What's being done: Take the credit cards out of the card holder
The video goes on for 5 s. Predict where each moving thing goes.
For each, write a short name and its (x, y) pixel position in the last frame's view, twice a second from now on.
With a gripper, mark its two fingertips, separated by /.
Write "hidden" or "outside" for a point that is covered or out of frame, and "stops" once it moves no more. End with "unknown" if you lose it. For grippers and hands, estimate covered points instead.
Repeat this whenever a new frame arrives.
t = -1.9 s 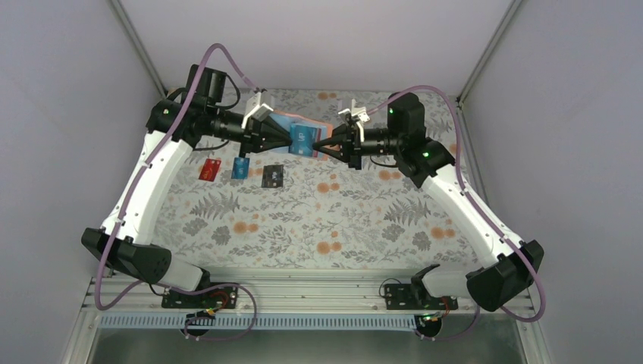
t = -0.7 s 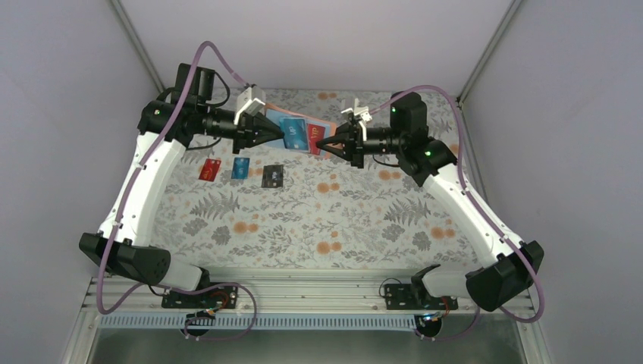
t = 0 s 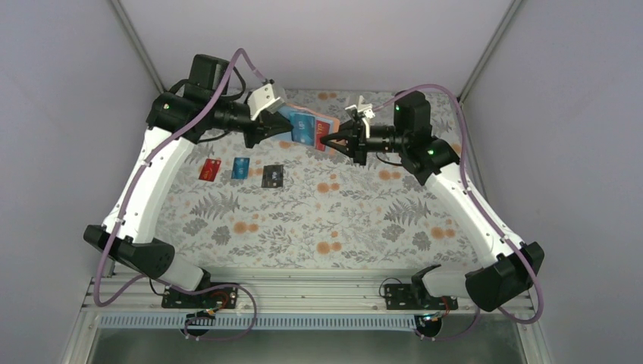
blue credit card: (302, 128) (299, 125) (306, 144) (311, 143) (315, 141) (315, 139) (313, 140) (313, 140) (311, 137) stops
robot's left gripper: (290, 126)/(291, 127) (286, 121)/(286, 123) (290, 114)/(292, 138) (292, 124)/(293, 139) (274, 98)/(278, 121) (300, 143)/(300, 153) (304, 131)/(305, 141) (304, 139)/(304, 141) (292, 132)/(293, 134) (297, 130)/(298, 131) (304, 132)/(305, 133)

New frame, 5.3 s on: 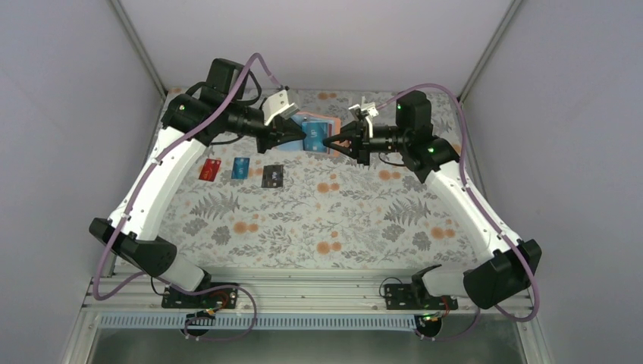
orange card holder with blue sleeves: (309, 133) (309, 135) (313, 135) (315, 136) (316, 141) (319, 139) (322, 138) stops
blue credit card: (314, 136) (314, 138) (319, 139) (320, 142) (321, 145) stops
robot's left gripper: (303, 134)/(304, 135) (302, 135)/(302, 136) (300, 129)/(301, 146) (310, 136)/(310, 141) (309, 140)/(309, 141) (307, 138)/(306, 143) (308, 139)/(308, 149) (311, 141)/(311, 146) stops
robot's right gripper: (325, 141)/(325, 140) (326, 143)/(326, 142) (330, 144)/(330, 142) (331, 148)/(330, 146) stops

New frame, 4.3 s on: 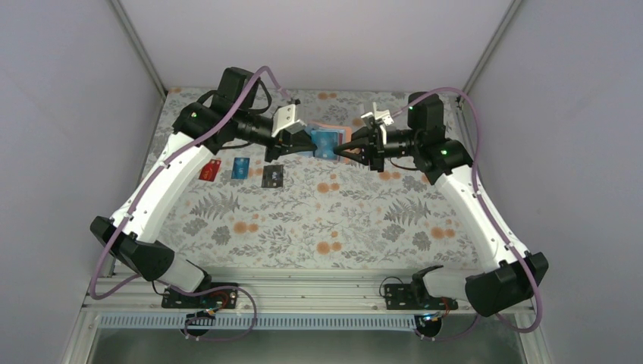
orange card holder with blue sleeves: (323, 142) (324, 142) (324, 142) (324, 139) (323, 136) (321, 135) (322, 129) (321, 126) (319, 131) stops
blue credit card: (325, 145) (325, 145) (325, 145) (323, 142) (319, 139) (313, 136) (294, 128) (266, 131) (240, 154) (241, 162) (240, 164)
red credit card: (331, 145) (331, 145) (331, 145) (329, 143) (325, 140) (320, 137) (327, 135) stops
robot's left gripper: (316, 145)/(316, 147) (312, 144)/(312, 146) (316, 146)/(316, 149) (320, 148)/(320, 149) (310, 142)/(310, 143) (304, 138)/(304, 140) (284, 132)/(285, 133) (258, 132)/(258, 133) (236, 163)/(236, 163) (236, 170)/(237, 170) (234, 169)/(235, 169)
robot's right gripper: (334, 150)/(334, 148) (334, 151)/(334, 149) (335, 152)/(335, 150) (337, 152)/(336, 150) (336, 153)/(336, 145) (337, 142)/(337, 141) stops

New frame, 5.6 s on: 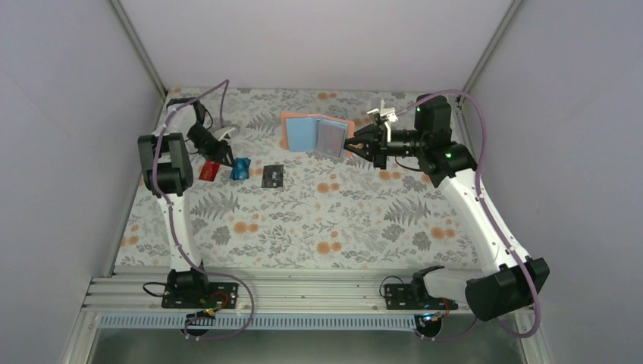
robot's left gripper: (228, 165)/(234, 166) (231, 113)/(245, 125) (290, 112)/(293, 139) (309, 137)/(309, 139) (302, 136)/(302, 138) (302, 137)/(302, 139) (301, 138)/(301, 140) (301, 135)/(301, 140) (299, 121)/(304, 148) (306, 136)/(307, 140) (306, 141)/(307, 144)
robot's right gripper: (341, 143)/(341, 141) (341, 142)/(341, 141) (339, 143)/(340, 142) (338, 149)/(338, 143) (345, 161)/(345, 138) (339, 149)/(341, 129) (330, 142)/(332, 132) (317, 142)/(318, 137) (315, 135)/(315, 133) (314, 141)/(316, 133) (325, 135)/(325, 134)

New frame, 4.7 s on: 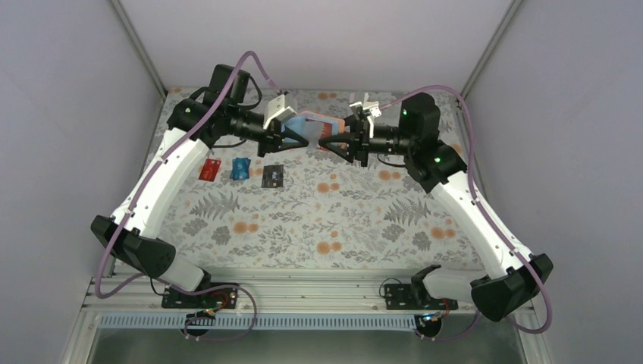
orange card holder with blue sleeves: (312, 130) (312, 131) (353, 121) (320, 126) (310, 132) (309, 134) (307, 133) (305, 133) (312, 125) (320, 117) (328, 111)
red credit card: (323, 135) (323, 133) hidden (325, 127) (315, 134) (314, 137) (310, 136) (307, 136) (284, 131) (259, 125) (234, 126)
robot's left gripper: (307, 139)/(307, 142) (300, 128)/(302, 140) (269, 98)/(278, 110) (311, 141)/(311, 151) (302, 136)/(302, 141) (305, 140)/(305, 141) (298, 140)/(298, 141) (299, 140)/(299, 142) (298, 140)/(298, 142) (293, 140)/(293, 142) (229, 127)/(230, 127)
robot's right gripper: (320, 141)/(323, 131) (329, 132)/(330, 130) (364, 124)/(366, 124) (327, 128)/(329, 128) (319, 137)/(319, 136) (317, 139)/(318, 134) (322, 143)/(323, 140) (321, 144)/(321, 143) (322, 143)/(322, 142) (325, 143)/(325, 141) (343, 126)/(343, 125)

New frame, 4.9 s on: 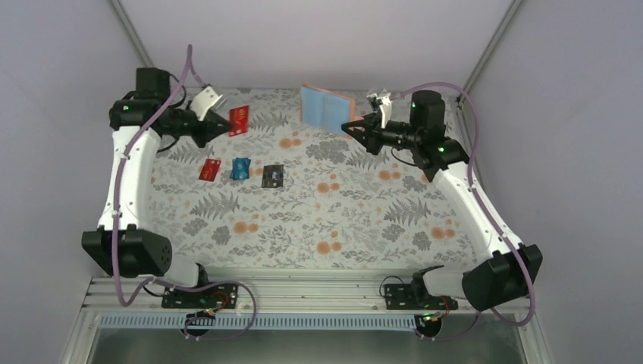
orange card holder with blue sleeves: (328, 110) (329, 119) (329, 124) (328, 125) (325, 127) (319, 126) (315, 129) (312, 137) (312, 141) (313, 144) (314, 146)
red credit card: (238, 121) (205, 164) (207, 166) stops
robot's left gripper: (231, 126)/(232, 127) (198, 168)/(199, 168) (201, 169)/(202, 169) (204, 173)/(206, 173) (195, 162)/(206, 164) (252, 99)/(260, 125) (301, 122)/(301, 142) (301, 138)/(300, 140) (306, 145)/(305, 147) stops
robot's right gripper: (343, 126)/(343, 125) (344, 134)/(344, 133) (343, 137)/(344, 137) (343, 138)/(344, 137) (342, 139)/(342, 138) (338, 140)/(338, 139) (336, 144)/(336, 143) (341, 144)/(346, 130) (325, 147)/(332, 126) (307, 155)/(315, 131) (320, 167)/(327, 138)

